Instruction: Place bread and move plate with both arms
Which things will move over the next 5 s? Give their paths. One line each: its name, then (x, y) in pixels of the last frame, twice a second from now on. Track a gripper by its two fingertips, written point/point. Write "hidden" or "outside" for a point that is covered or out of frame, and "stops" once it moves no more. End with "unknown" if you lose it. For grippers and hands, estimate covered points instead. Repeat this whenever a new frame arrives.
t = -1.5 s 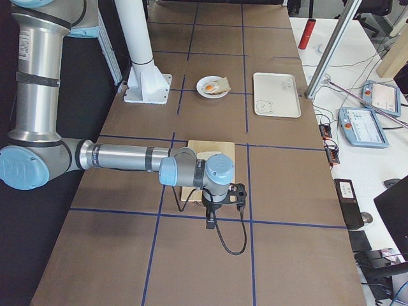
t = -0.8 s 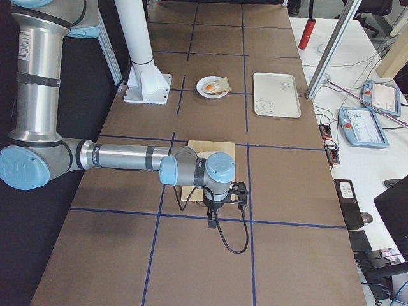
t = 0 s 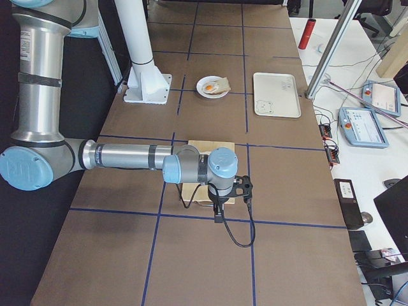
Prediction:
robot's right gripper: (217, 196)/(218, 218) (222, 174)/(222, 195) (220, 157)/(218, 176) (214, 156)/(212, 174) (211, 161)/(209, 178) (211, 161)/(210, 175) (211, 160)/(210, 172) (210, 163)/(210, 168) (210, 163)/(210, 163) (211, 145)/(211, 145) (221, 109)/(221, 109)

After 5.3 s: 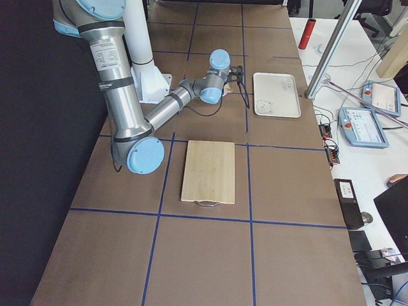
bread slice: (224, 89) (221, 81) (220, 77) (219, 80) (218, 82) hidden hidden hidden (215, 84) stops
robot's left gripper: outside/(234, 4) outside/(234, 4) outside/(234, 4) outside/(234, 4) outside/(234, 4) outside/(234, 3) outside/(236, 3) (238, 9)/(235, 14) (228, 32)/(227, 34) (220, 48)/(222, 48) (212, 67)/(215, 65)
robot's right gripper: (221, 87)/(221, 87) (218, 73)/(218, 73) (217, 76)/(217, 76) (215, 81)/(215, 81) (216, 85)/(216, 85) (219, 85)/(220, 89) (231, 91)/(233, 104) (238, 116)/(244, 128) (231, 160)/(241, 176) (208, 189)/(213, 211) (206, 190)/(210, 212)

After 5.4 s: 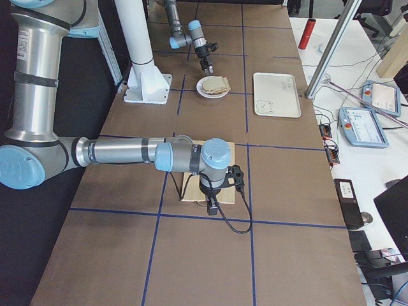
bread slice: (215, 84) (216, 84) (216, 84) (222, 82) (233, 77) (244, 72) (268, 77) (283, 81) (281, 85) (279, 88) (279, 88)
white plate: (212, 87) (213, 88) (213, 88) (218, 86) (229, 81) (240, 76) (263, 80) (279, 84) (277, 87) (275, 90) (275, 90)
robot's left gripper: (208, 79)/(211, 76) (208, 82)/(210, 80) (208, 82)/(210, 82) (209, 82)/(209, 82) (214, 74)/(214, 74) (239, 71)/(239, 70) (266, 74)/(266, 73) (269, 79)/(269, 79) (266, 83)/(266, 82) (261, 79)/(268, 75) (261, 60)/(266, 59)

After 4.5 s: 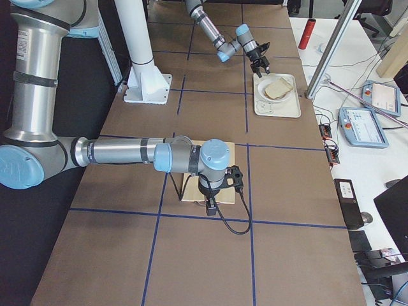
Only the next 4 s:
robot's left gripper: (261, 80)/(268, 76) (260, 62)/(266, 61) (261, 36)/(262, 38) (255, 17)/(253, 21) (249, 1)/(246, 6) outside/(225, 2) outside/(222, 2) stops

